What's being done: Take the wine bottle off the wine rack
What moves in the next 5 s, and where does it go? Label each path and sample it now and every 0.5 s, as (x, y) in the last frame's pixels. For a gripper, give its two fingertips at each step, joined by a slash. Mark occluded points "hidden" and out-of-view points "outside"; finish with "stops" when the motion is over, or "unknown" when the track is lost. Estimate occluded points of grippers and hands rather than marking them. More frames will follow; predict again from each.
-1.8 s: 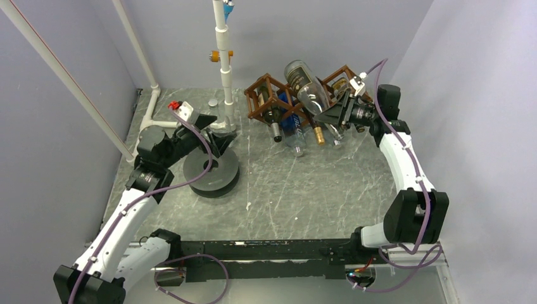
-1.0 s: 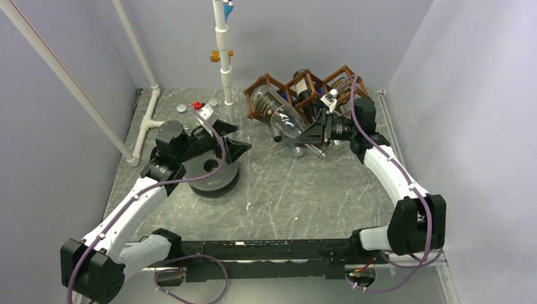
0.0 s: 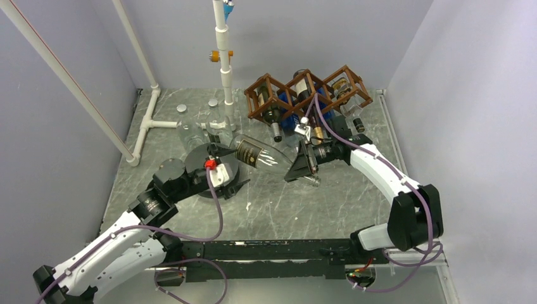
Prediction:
clear glass bottle: (268, 160) (274, 172) (279, 181) (280, 183) (282, 185) (283, 185) (281, 185) (276, 187) (272, 189) (272, 191) (275, 192)
robot's left gripper: (238, 151)/(250, 179) (265, 164)/(270, 192) (282, 173)/(285, 200) (286, 173)/(290, 198) (287, 173)/(290, 197) (288, 173)/(291, 194) (286, 174)/(291, 195) (284, 175)/(290, 197) (279, 177)/(287, 198) (280, 178)/(290, 199) (283, 180)/(293, 201)
robot's right gripper: (285, 177)/(286, 178) (290, 191)/(293, 190) (294, 200)/(299, 197) (296, 200)/(302, 195) (298, 200)/(304, 196) (298, 199)/(304, 195) (294, 197)/(303, 186) (300, 173)/(308, 158) (305, 173)/(304, 148) (314, 183)/(310, 151) (311, 189)/(308, 160)

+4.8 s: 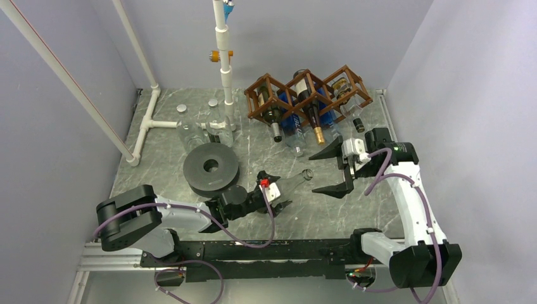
clear glass bottle: (274, 192) (279, 193) (284, 193) (287, 194) (288, 194) (289, 193) (291, 193) (292, 193) (293, 193) (294, 194) (287, 192)
robot's left gripper: (282, 179)/(292, 200) (286, 180)/(296, 201) (291, 181)/(301, 201) (294, 182)/(304, 202) (298, 174)/(310, 197) (300, 172)/(311, 194) (302, 170)/(312, 189) (306, 170)/(313, 185) (307, 172)/(312, 180) (307, 175)/(311, 184) (298, 174)/(303, 182)
robot's right gripper: (312, 189)/(309, 159) (308, 188)/(303, 161) (302, 179)/(300, 169) (302, 176)/(300, 168) (303, 177)/(302, 168) (304, 177)/(302, 168) (303, 175)/(302, 166) (303, 175)/(302, 166) (303, 174)/(301, 166) (304, 183)/(299, 156) (306, 187)/(300, 159)

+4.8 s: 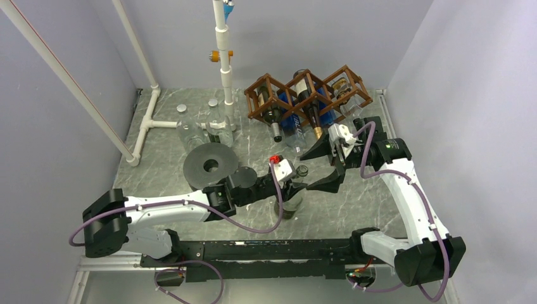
clear glass bottle: (293, 195) (275, 187) (258, 179) (247, 173) (246, 168) (244, 162) (236, 152) (217, 145) (194, 144) (170, 142) (166, 141)
robot's left gripper: (302, 174)/(306, 183) (282, 168)/(288, 176) (260, 155)/(267, 163) (248, 147)/(255, 154) (246, 140)/(254, 146) (243, 132)/(250, 138) (233, 120)/(241, 126) (202, 111)/(212, 114) (175, 115)/(185, 116) (153, 114)/(163, 113) (144, 111)/(155, 109)

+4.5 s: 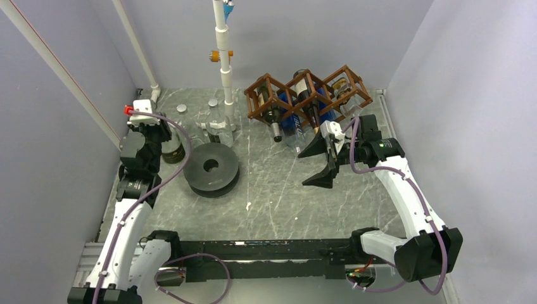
robot's left gripper: (152, 113)/(163, 113) (144, 111)/(154, 109) (136, 111)/(146, 108) (142, 113)/(151, 110) (144, 112)/(153, 109) (129, 93)/(151, 88) (134, 100)/(161, 93) (153, 112)/(176, 108) (182, 132)/(202, 134) (187, 146)/(207, 151) (185, 147)/(206, 152)
robot's right gripper: (302, 182)/(298, 156) (302, 182)/(298, 156) (302, 182)/(298, 156) (302, 182)/(298, 156) (302, 182)/(298, 156) (302, 182)/(298, 156) (302, 182)/(299, 157) (307, 176)/(306, 151) (319, 164)/(323, 142) (323, 158)/(331, 139) (309, 145)/(318, 127)

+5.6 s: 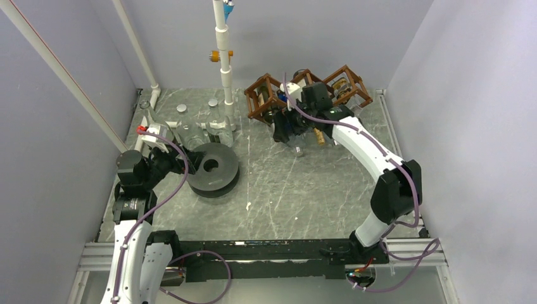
dark green wine bottle: (268, 107) (268, 107) (268, 103) (268, 102) (268, 102) (268, 103) (271, 111) (276, 121) (280, 131) (280, 133) (277, 138)
robot's left gripper: (184, 146)/(204, 151) (184, 147)/(205, 152) (183, 148)/(204, 153) (183, 148)/(204, 152) (183, 148)/(204, 152) (183, 148)/(203, 152) (183, 148)/(203, 152) (186, 148)/(206, 153) (191, 146)/(209, 153) (197, 146)/(214, 155) (205, 148)/(220, 160)
robot's right gripper: (274, 137)/(290, 125) (264, 124)/(283, 120) (263, 123)/(280, 121) (262, 126)/(277, 125) (263, 126)/(276, 125) (268, 127)/(275, 127) (272, 136)/(279, 136) (278, 146)/(284, 146) (285, 156)/(291, 155) (289, 162)/(296, 160) (292, 165)/(298, 161)

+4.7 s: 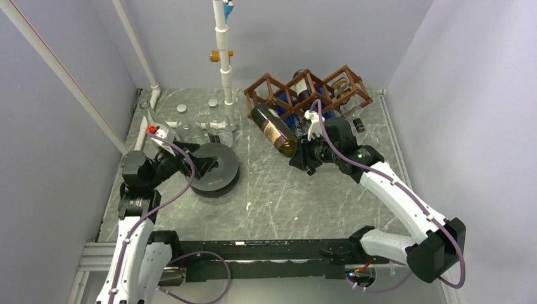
dark green wine bottle: (278, 133) (276, 144) (278, 164) (280, 185) (278, 195) (274, 197) stops
robot's left gripper: (199, 145)/(216, 156) (210, 149)/(224, 163) (226, 153)/(238, 168) (253, 163)/(262, 177) (277, 180)/(281, 191) (288, 189)/(291, 197) (290, 194)/(292, 199) (290, 196)/(292, 201) (287, 196)/(291, 203) (281, 190)/(288, 199) (278, 188)/(288, 199)
robot's right gripper: (290, 162)/(296, 159) (295, 169)/(300, 164) (304, 182)/(307, 175) (315, 187)/(313, 179) (314, 186)/(310, 177) (310, 185)/(307, 177) (310, 185)/(306, 177) (309, 189)/(304, 175) (306, 193)/(298, 166) (303, 189)/(300, 160) (299, 179)/(299, 156)

